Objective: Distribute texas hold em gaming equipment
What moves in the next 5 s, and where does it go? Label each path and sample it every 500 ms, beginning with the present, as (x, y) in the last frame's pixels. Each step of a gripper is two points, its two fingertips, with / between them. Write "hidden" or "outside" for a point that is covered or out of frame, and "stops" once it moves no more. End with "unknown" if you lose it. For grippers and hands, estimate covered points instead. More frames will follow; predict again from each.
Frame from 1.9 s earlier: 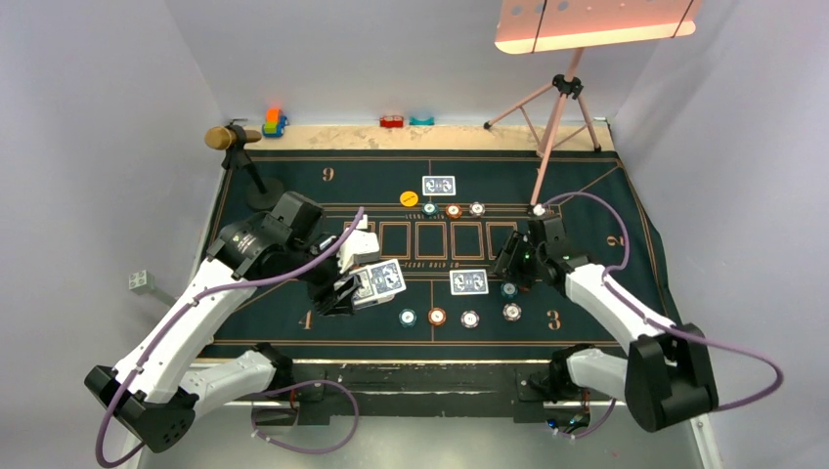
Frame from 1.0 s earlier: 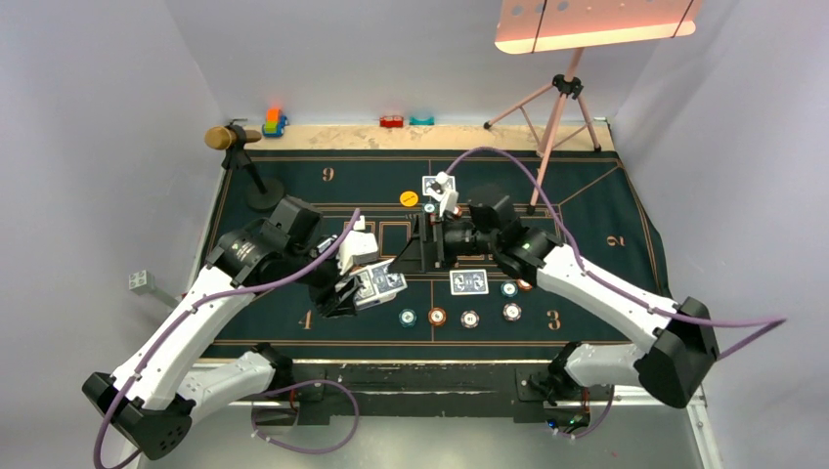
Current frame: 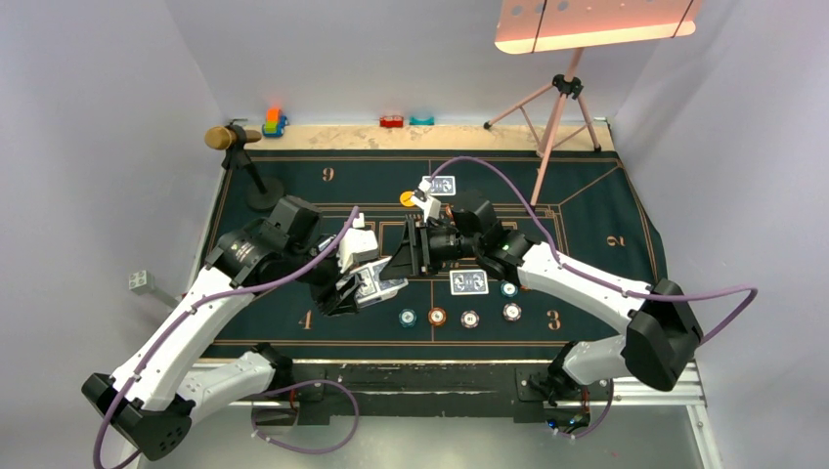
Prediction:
blue-backed playing card: (382, 279) (392, 270) (405, 262) (407, 241) (384, 214) (332, 229) (328, 241) stops
robot's right gripper: (381, 275)/(390, 275) (393, 269)/(401, 270) (408, 259)/(411, 259) (420, 240)/(420, 240) (382, 208)/(382, 208) (329, 230)/(329, 231) (329, 232)/(342, 237) (350, 187)/(371, 189) (396, 238)/(415, 237) (372, 270)/(389, 267) (375, 275)/(386, 273)

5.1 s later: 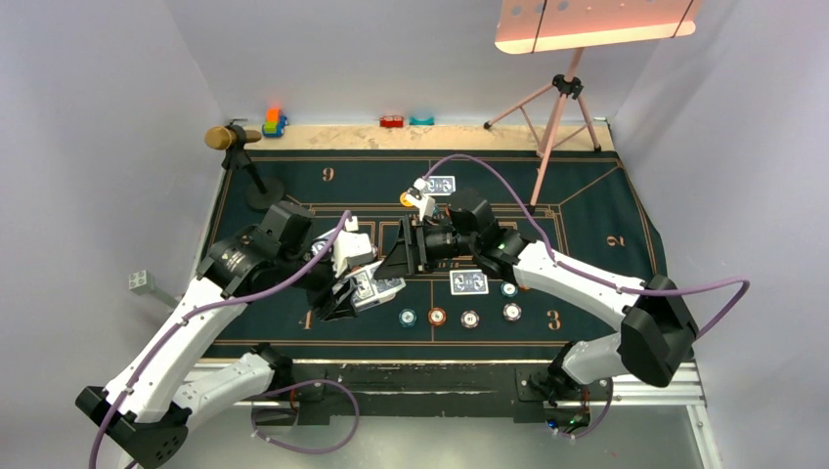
blue-backed playing card: (380, 282) (387, 275) (397, 268) (405, 262) (418, 228) (428, 192) (435, 169) (437, 170) (438, 178) stops
robot's right gripper: (375, 275)/(386, 274) (388, 271)/(396, 271) (401, 263)/(406, 263) (412, 258)/(413, 258) (423, 227)/(423, 227) (435, 162)/(435, 162) (438, 162)/(438, 162) (441, 165)/(452, 172) (451, 162)/(473, 173) (431, 221)/(455, 224) (391, 266)/(410, 264)

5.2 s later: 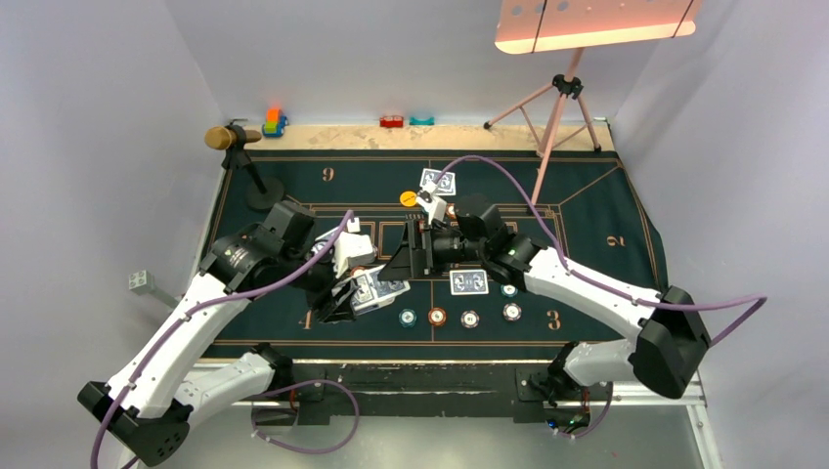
blue-backed playing card: (386, 282) (388, 282) (392, 282) (398, 279) (401, 275) (404, 272) (412, 263) (418, 255) (423, 252) (425, 250) (445, 243)
robot's right gripper: (379, 275)/(398, 273) (380, 278)/(394, 277) (388, 279)/(400, 279) (395, 272)/(406, 271) (399, 271)/(413, 270) (406, 268)/(415, 268) (417, 258)/(422, 258) (428, 247)/(429, 247) (428, 246)/(430, 246) (433, 244)/(434, 244) (443, 233)/(443, 233)

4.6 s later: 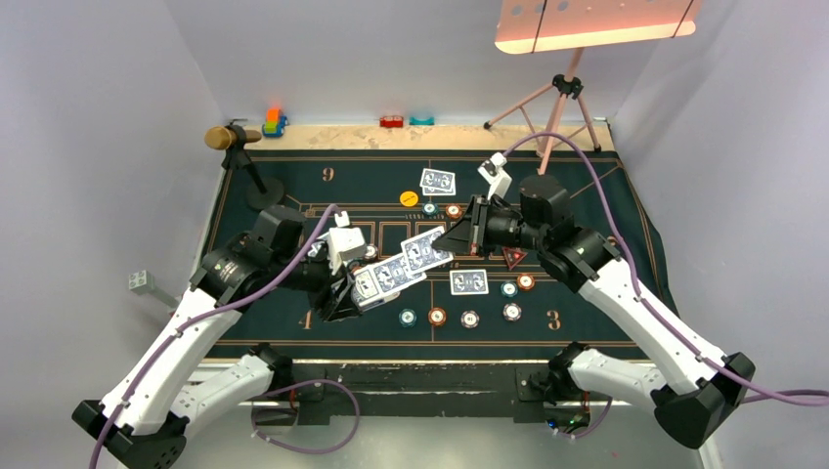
blue-backed playing card: (426, 250) (453, 241) (468, 254) (471, 279) (464, 285) stops
blue-backed playing card with black pips: (400, 271) (400, 271) (400, 271) (400, 271) (400, 271) (400, 272) (399, 273) (400, 273) (406, 272) (416, 264) (424, 256)
robot's right gripper: (434, 242)/(434, 242) (453, 230)/(453, 230) (472, 255)/(472, 255) (475, 272)/(480, 273) (486, 269)/(500, 272) (428, 237)/(447, 237) (385, 273)/(404, 269) (389, 275)/(400, 274) (398, 271)/(407, 269) (409, 263)/(412, 262) (418, 254)/(423, 253)

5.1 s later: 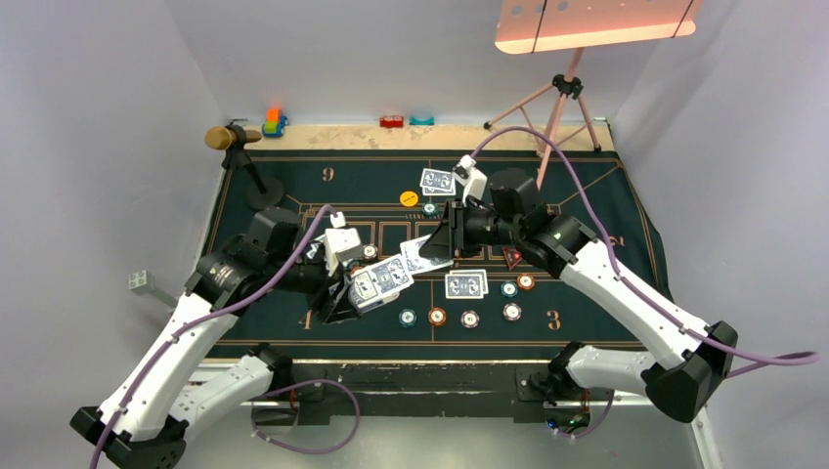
blue-backed playing card with black pips: (426, 254) (423, 234) (421, 218) hidden hidden hidden hidden (412, 234) stops
blue-backed playing card: (389, 276) (385, 279) (381, 282) (378, 288) (379, 290) (380, 290) (380, 289) stops
robot's right gripper: (421, 250)/(425, 250) (433, 227)/(433, 227) (421, 210)/(421, 210) (411, 209)/(411, 209) (412, 217)/(412, 217) (398, 235)/(412, 223) (384, 245)/(404, 232) (410, 226)/(437, 218) (393, 268)/(407, 258) (377, 287)/(390, 279) (382, 286)/(389, 282)

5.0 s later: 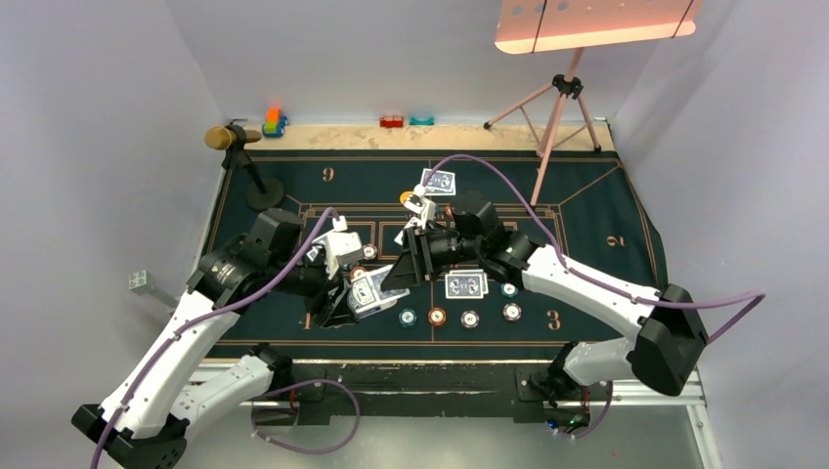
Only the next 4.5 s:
blue-backed playing card: (385, 285) (391, 280) (399, 272) (405, 265) (420, 243) (435, 220) (444, 206) hidden hidden hidden
robot's right gripper: (382, 286)/(390, 282) (393, 279)/(401, 276) (403, 269)/(407, 268) (411, 261)/(414, 260) (423, 237)/(424, 237) (432, 224)/(432, 224) (440, 205)/(440, 205) (437, 232)/(437, 232) (427, 237)/(429, 236) (405, 251)/(420, 241)

